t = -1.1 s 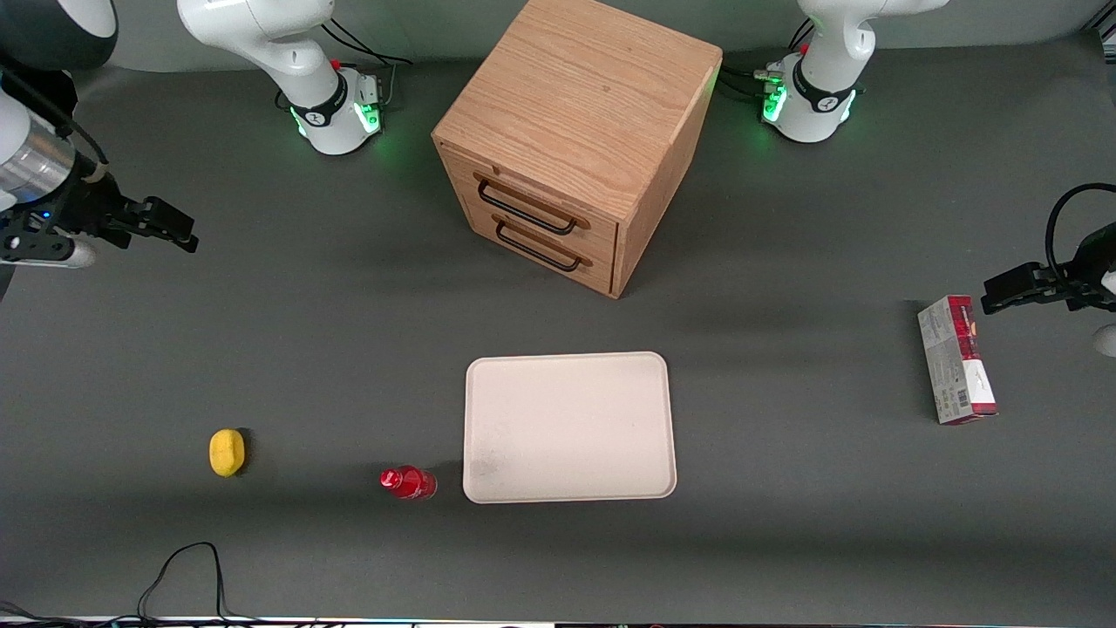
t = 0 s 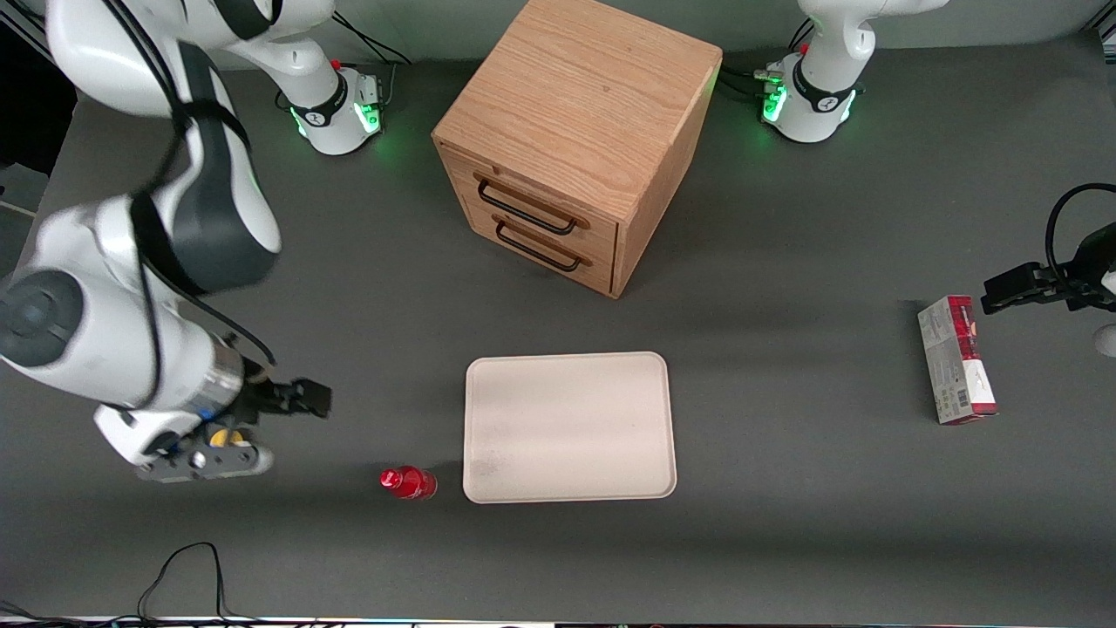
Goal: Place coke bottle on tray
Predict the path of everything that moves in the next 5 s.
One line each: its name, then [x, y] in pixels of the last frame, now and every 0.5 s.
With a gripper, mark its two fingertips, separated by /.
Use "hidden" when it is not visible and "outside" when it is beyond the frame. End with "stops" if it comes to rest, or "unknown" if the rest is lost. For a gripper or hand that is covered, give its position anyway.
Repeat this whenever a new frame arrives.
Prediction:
red coke bottle: [408, 481] [408, 481] [408, 481] [389, 455] [370, 429] [393, 426] [441, 439] [485, 451] [482, 462] stops
left gripper: [328, 413]/[330, 391] [386, 467]/[387, 447] [411, 484]/[411, 462] [387, 457]/[388, 433] [363, 429]/[366, 403] [386, 428]/[390, 401] [438, 443]/[442, 414] [485, 458]/[490, 426] [493, 468]/[495, 436] [462, 433]/[465, 405] [344, 362]/[345, 338]

